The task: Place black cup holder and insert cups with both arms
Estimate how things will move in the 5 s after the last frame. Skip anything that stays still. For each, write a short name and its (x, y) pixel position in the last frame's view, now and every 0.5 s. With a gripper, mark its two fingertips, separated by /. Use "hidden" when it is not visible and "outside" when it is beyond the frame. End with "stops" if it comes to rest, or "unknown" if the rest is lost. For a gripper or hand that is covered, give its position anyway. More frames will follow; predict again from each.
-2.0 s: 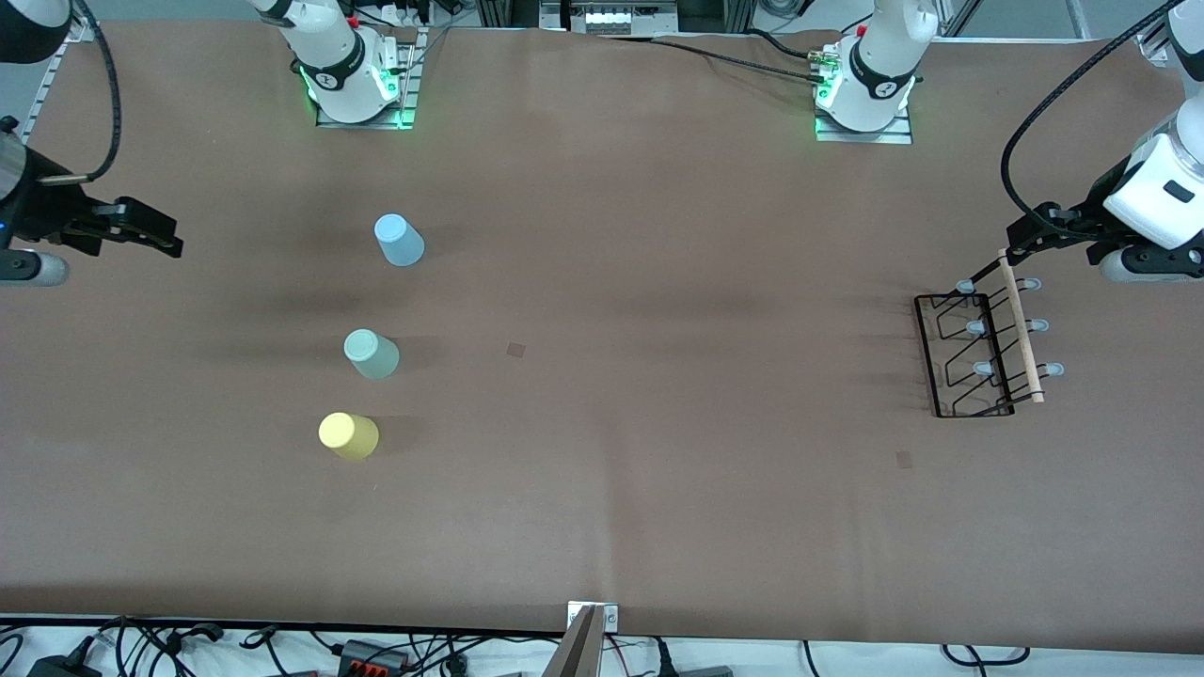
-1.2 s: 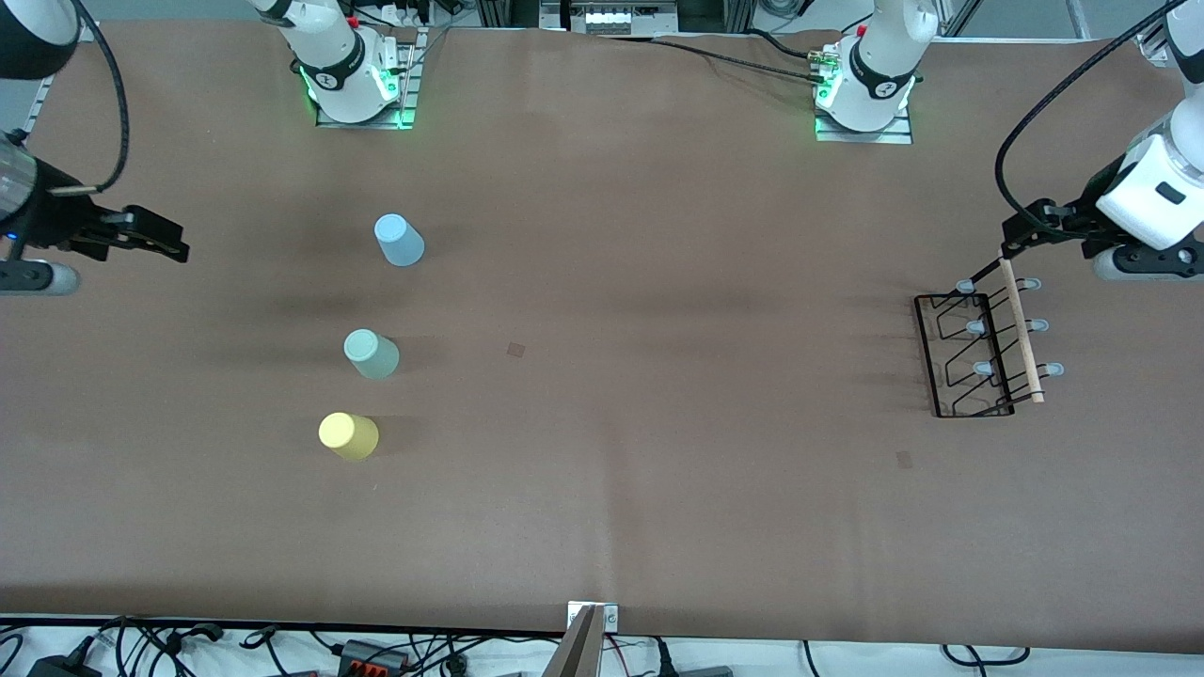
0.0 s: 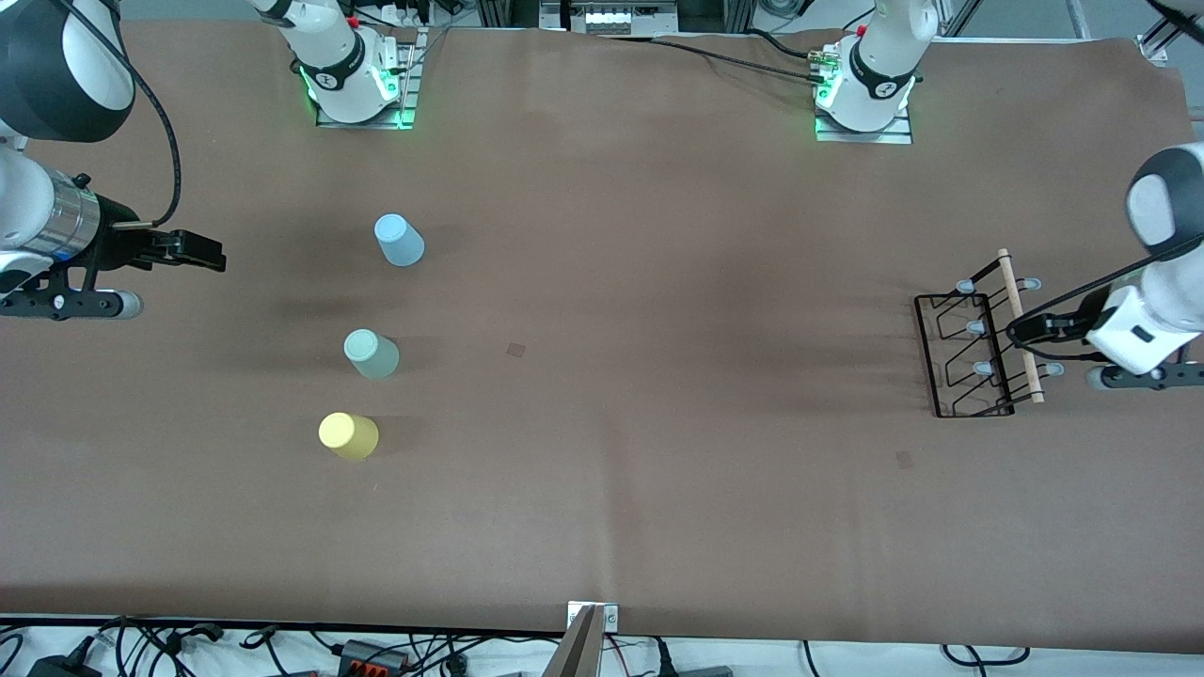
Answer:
black wire cup holder with wooden handle: (982, 346) (982, 346) (982, 346) (982, 346) (995, 349) (952, 341) (778, 321) (666, 305) (653, 306) (640, 307) (628, 308)
robot's left gripper: (1017, 342)/(1080, 339) (991, 348)/(1035, 347) (1004, 348)/(1032, 348) (1013, 348)/(1023, 348) (1026, 354)/(1036, 354) (989, 344)/(1001, 345) (785, 315)/(796, 316) (661, 297)/(670, 298) (628, 302)/(638, 302) stops
robot's right gripper: (153, 263)/(220, 265) (155, 263)/(222, 264) (157, 264)/(223, 266) (218, 307)/(279, 307) (279, 339)/(334, 339) (319, 356)/(371, 355) (326, 348)/(376, 347) (331, 351)/(380, 350) (336, 350)/(385, 349) (345, 352)/(379, 351) (332, 344)/(368, 343)

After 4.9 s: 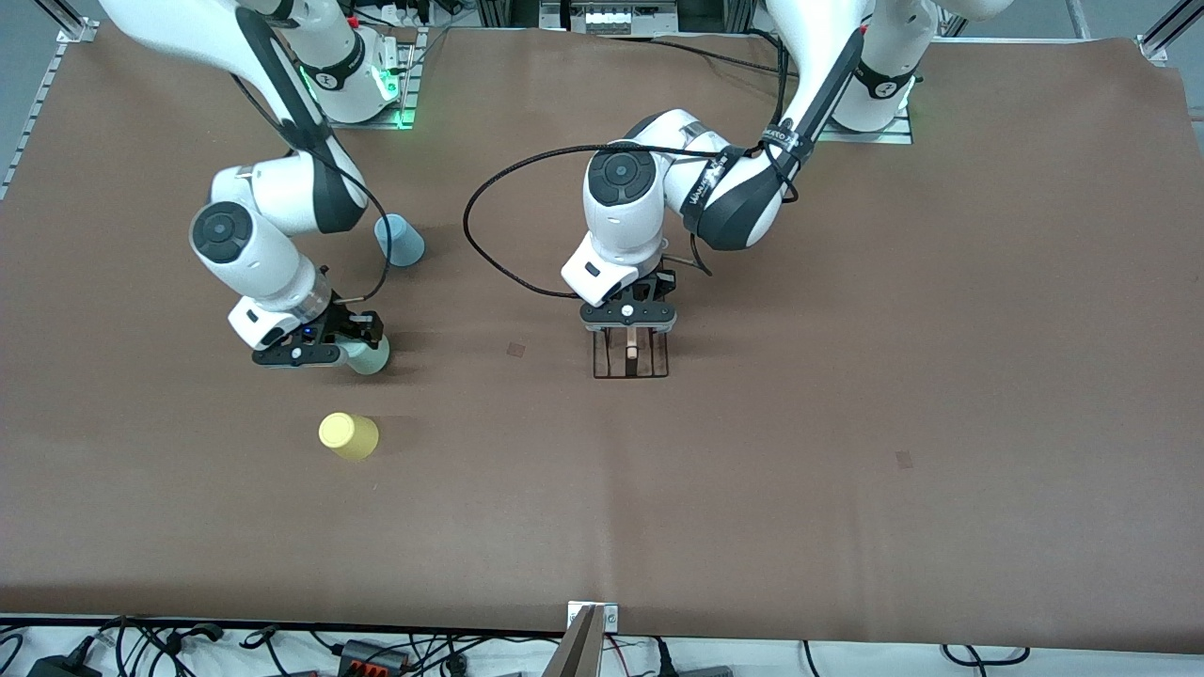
pale green cup: (363, 350) (349, 323) (335, 297) (448, 256) (536, 220) (558, 229) (580, 237) (590, 246) (593, 255) stops
robot's left gripper: (625, 302)/(634, 302) (609, 303)/(643, 303) (674, 291)/(738, 292) (817, 322)/(888, 327) (954, 311)/(1030, 323) (989, 287)/(1063, 303) (1004, 271)/(1080, 277) (999, 259)/(1075, 264) stops
robot's right gripper: (336, 346)/(371, 345) (305, 323)/(344, 321) (305, 292)/(347, 292) (421, 245)/(461, 253) (513, 204)/(549, 218) (553, 221)/(587, 234) (565, 225)/(599, 238) (574, 230)/(609, 242) (562, 234)/(611, 250) (402, 289)/(459, 299) (289, 368)/(346, 367)

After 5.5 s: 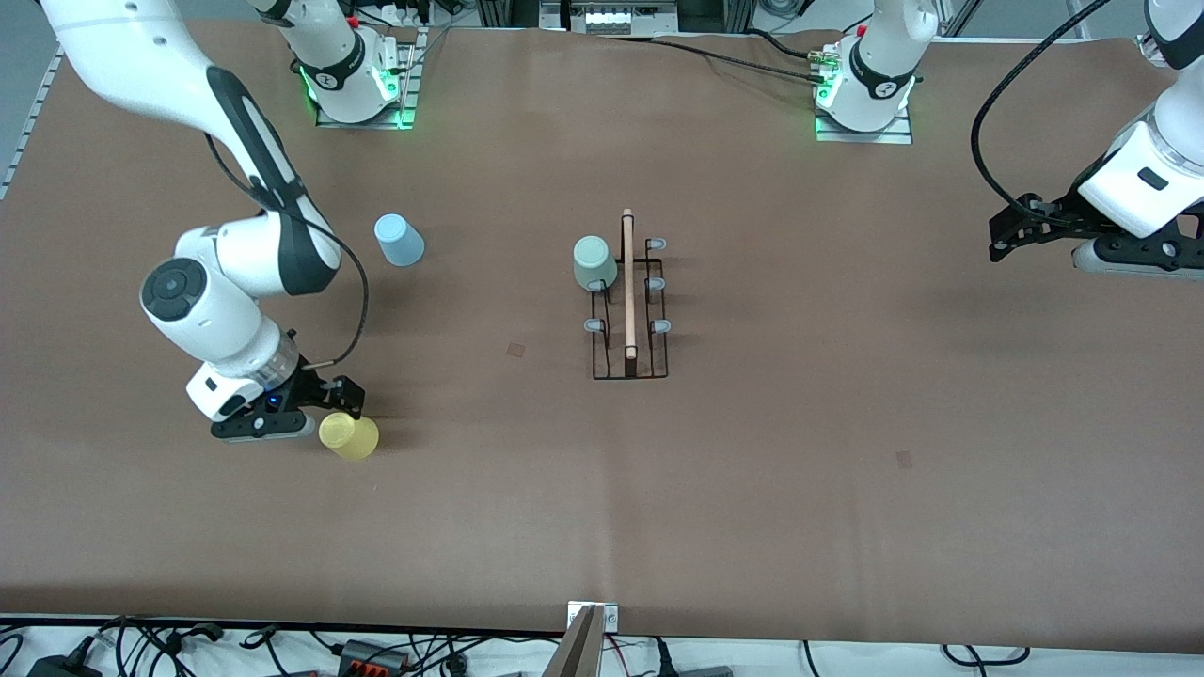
yellow cup: (348, 434) (348, 434) (348, 434) (346, 418) (461, 347) (546, 322) (579, 323) (596, 323) (602, 329) stops
robot's right gripper: (300, 420)/(354, 415) (312, 435)/(363, 431) (326, 436)/(361, 433) (322, 413)/(360, 411) (426, 334)/(468, 341) (547, 304)/(587, 311) (566, 312)/(606, 318) (573, 315)/(612, 319) (574, 319)/(618, 323) (561, 326)/(617, 332) (390, 334)/(454, 344)

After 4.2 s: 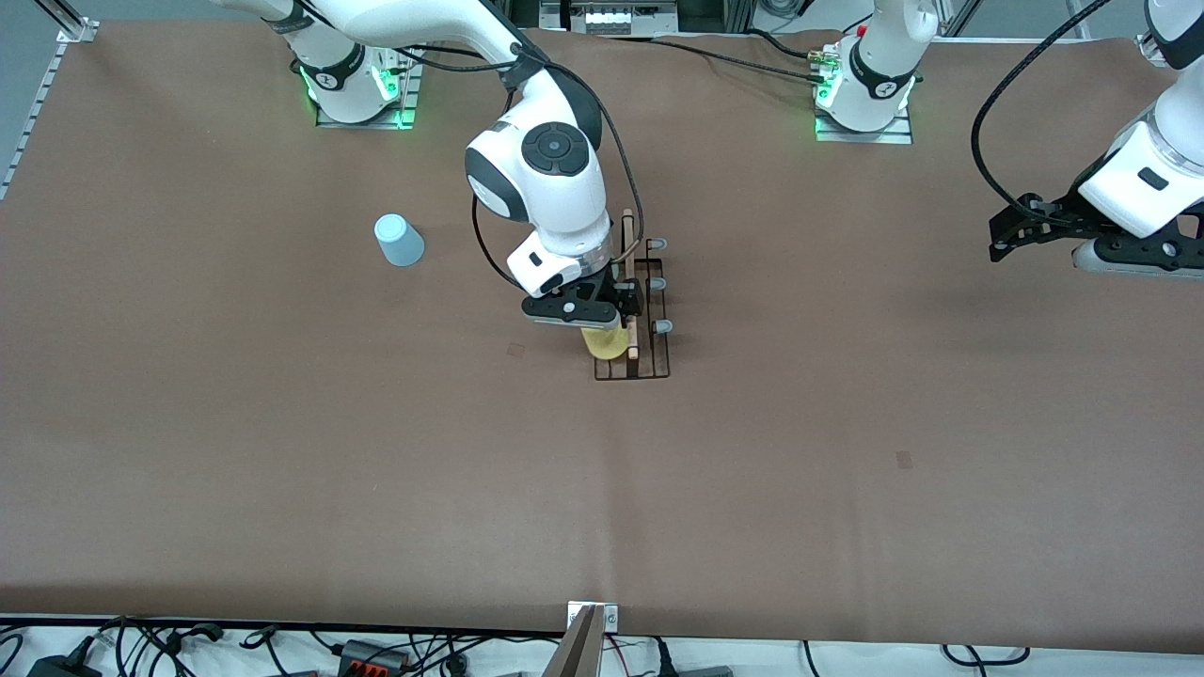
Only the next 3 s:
robot's right gripper: (568, 318)/(622, 324) (510, 339)/(569, 348) (284, 323)/(352, 330) (97, 285)/(164, 303) (71, 244)/(142, 260) stops

